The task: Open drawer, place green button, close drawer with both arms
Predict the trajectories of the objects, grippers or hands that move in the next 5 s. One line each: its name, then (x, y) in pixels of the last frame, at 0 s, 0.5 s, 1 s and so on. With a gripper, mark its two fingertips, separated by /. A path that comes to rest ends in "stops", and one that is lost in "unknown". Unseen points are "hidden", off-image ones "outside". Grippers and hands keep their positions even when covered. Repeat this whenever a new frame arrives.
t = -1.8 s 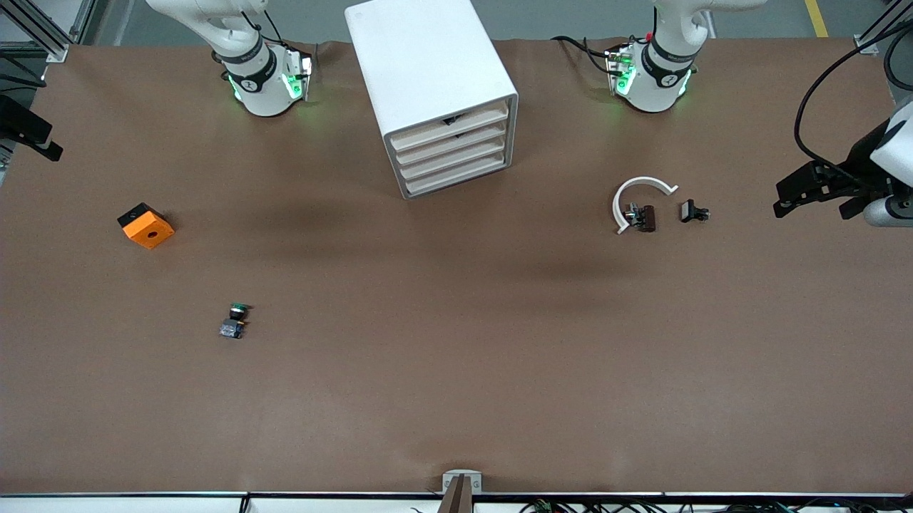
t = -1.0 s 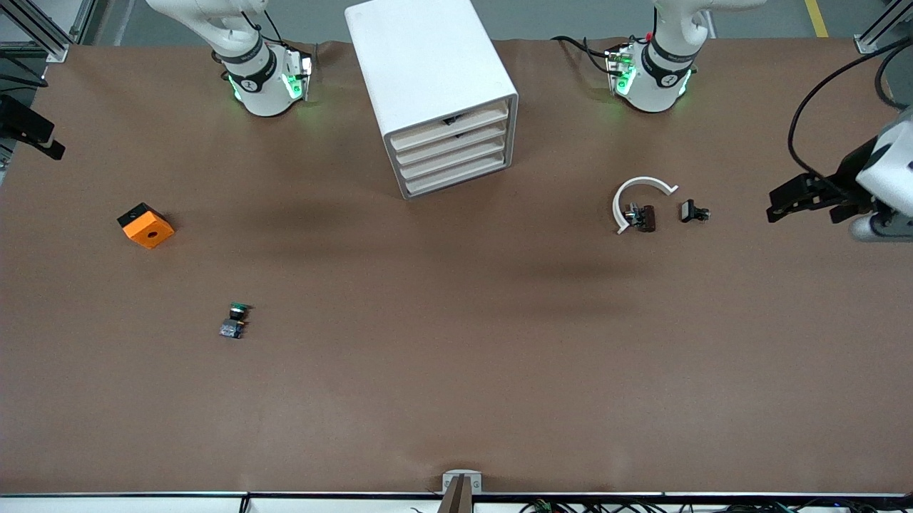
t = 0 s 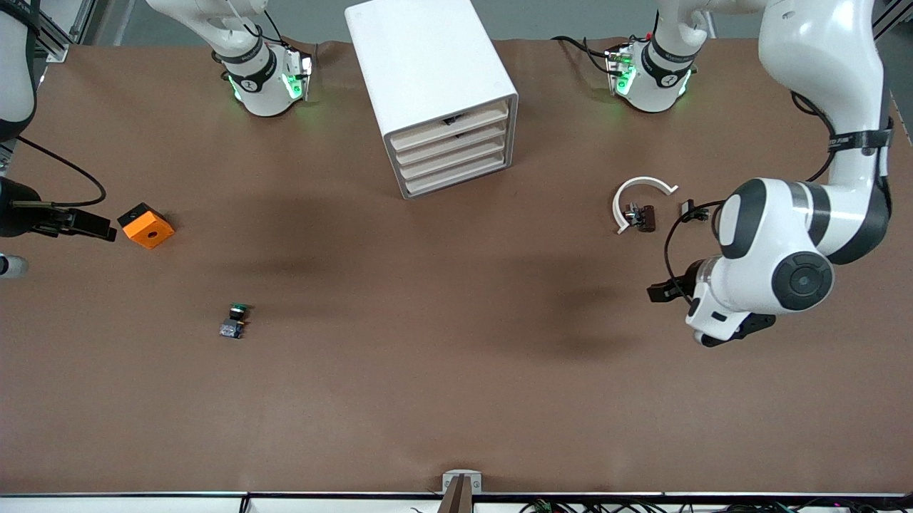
robot's left gripper: (655, 289)/(696, 273) (593, 299)/(616, 264) (559, 278)/(569, 238) (527, 245)/(531, 210) (511, 216)/(514, 190) (500, 195)/(502, 175) (499, 175)/(500, 162) (494, 155)/(495, 144) (490, 158)/(491, 147) (489, 163)/(490, 152) (483, 160)/(484, 149)
robot's right gripper: (63, 230)/(115, 234) (101, 252)/(146, 261) (162, 277)/(201, 287) (190, 306)/(226, 315) (203, 316)/(237, 324) (215, 321)/(249, 329) (218, 325)/(247, 331) (226, 328)/(241, 332) stops

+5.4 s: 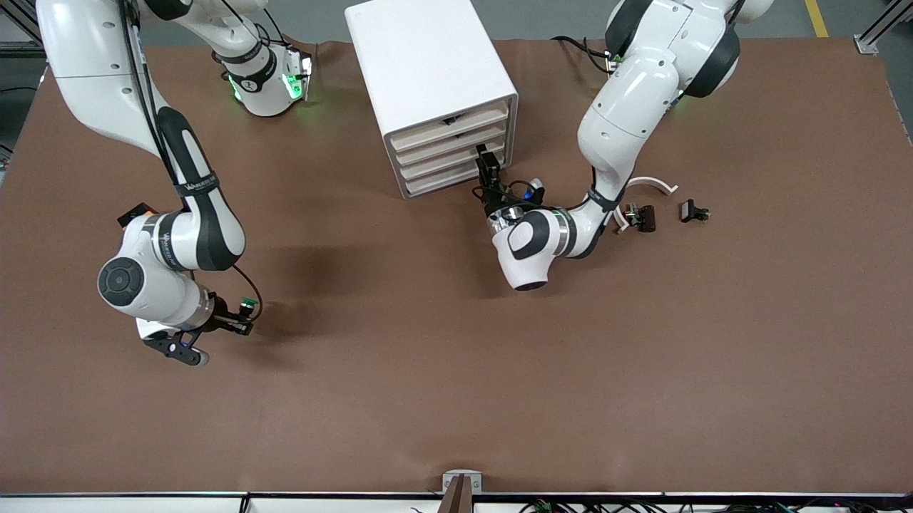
green push button: (242, 316) (252, 312) (273, 306) (301, 292) (356, 271) (422, 230) (462, 198) (478, 182) (483, 178) stops
white drawer: (447, 131) (447, 131) (447, 132) (452, 146) (460, 169) stops
robot's left gripper: (478, 155)/(479, 144) (475, 148)/(475, 138) (475, 146)/(475, 143) (480, 155)/(480, 153) (493, 185)/(493, 182) (495, 191)/(495, 187) (497, 205)/(497, 186) (508, 226)/(515, 197) (522, 238)/(539, 205) (527, 245)/(559, 219) (509, 270)/(542, 247)
robot's right gripper: (233, 321)/(248, 327) (243, 319)/(257, 326) (262, 312)/(276, 321) (278, 298)/(291, 309) (342, 275)/(355, 287) (413, 234)/(424, 247) (449, 202)/(460, 214) (463, 182)/(474, 194) (465, 177)/(476, 189) (470, 180)/(481, 191) (477, 177)/(488, 188)

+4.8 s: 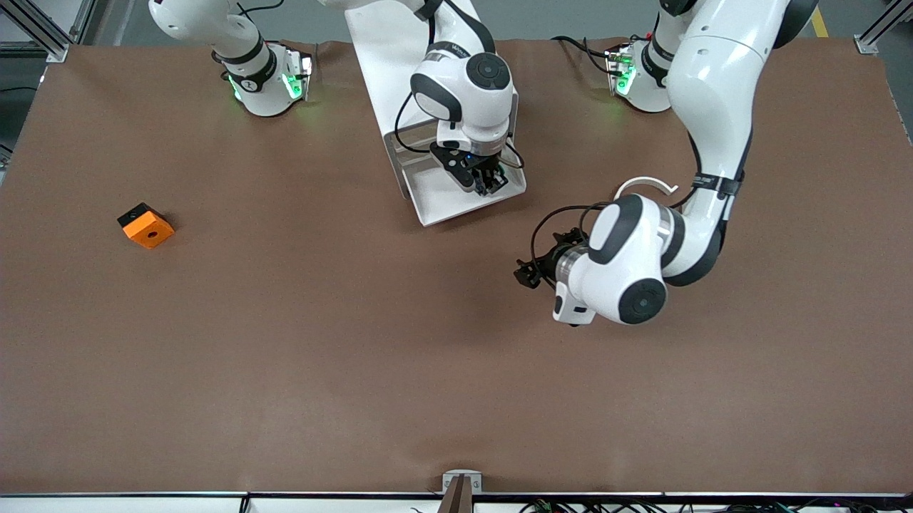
white drawer: (462, 175) (462, 175) (462, 175) (462, 175) (462, 175) (462, 175) (462, 175) (459, 166) (454, 153) (449, 140) (447, 133)
robot's left gripper: (520, 262)/(553, 238) (505, 281)/(538, 259) (509, 300)/(543, 279) (509, 300)/(543, 279) (502, 297)/(536, 277) (481, 269)/(515, 253) (461, 240)/(496, 228) (449, 215)/(485, 207) (448, 200)/(483, 191) (443, 184)/(477, 174) (440, 174)/(473, 162)
robot's right gripper: (475, 179)/(486, 191) (478, 177)/(489, 188) (475, 173)/(497, 195) (464, 186)/(493, 211) (407, 206)/(443, 231) (277, 220)/(323, 241) (131, 234)/(184, 244) (49, 237)/(103, 239) (47, 238)/(101, 240) (1, 216)/(63, 219) outside/(49, 196)

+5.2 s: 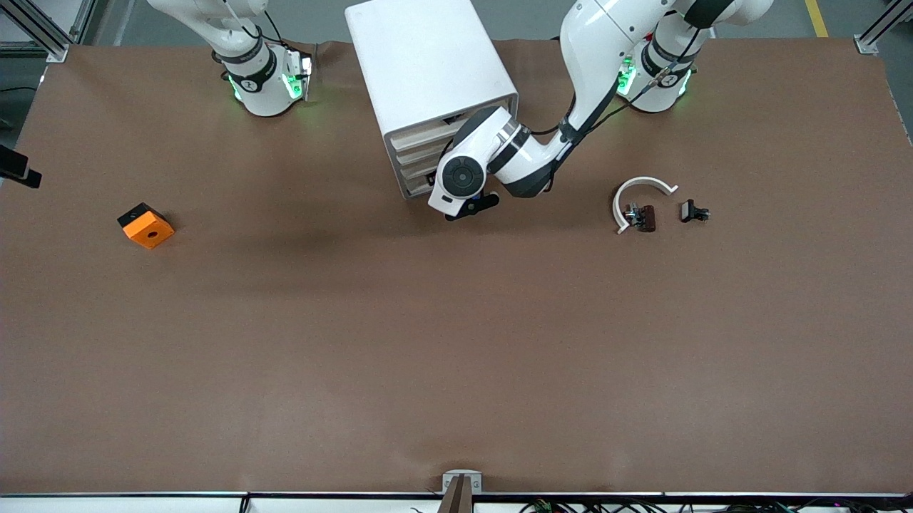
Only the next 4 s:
robot's left gripper: (439, 173)/(472, 160) (438, 175)/(471, 163) (460, 236)/(494, 218) (544, 275)/(582, 252) (630, 261)/(675, 245) (701, 210)/(751, 206) (791, 189)/(845, 189) (796, 182)/(856, 183) (796, 167)/(857, 168)
robot's right gripper: outside/(41, 181) outside/(49, 164) outside/(60, 148) outside/(53, 132) outside/(51, 133) outside/(51, 133) outside/(54, 134) stops

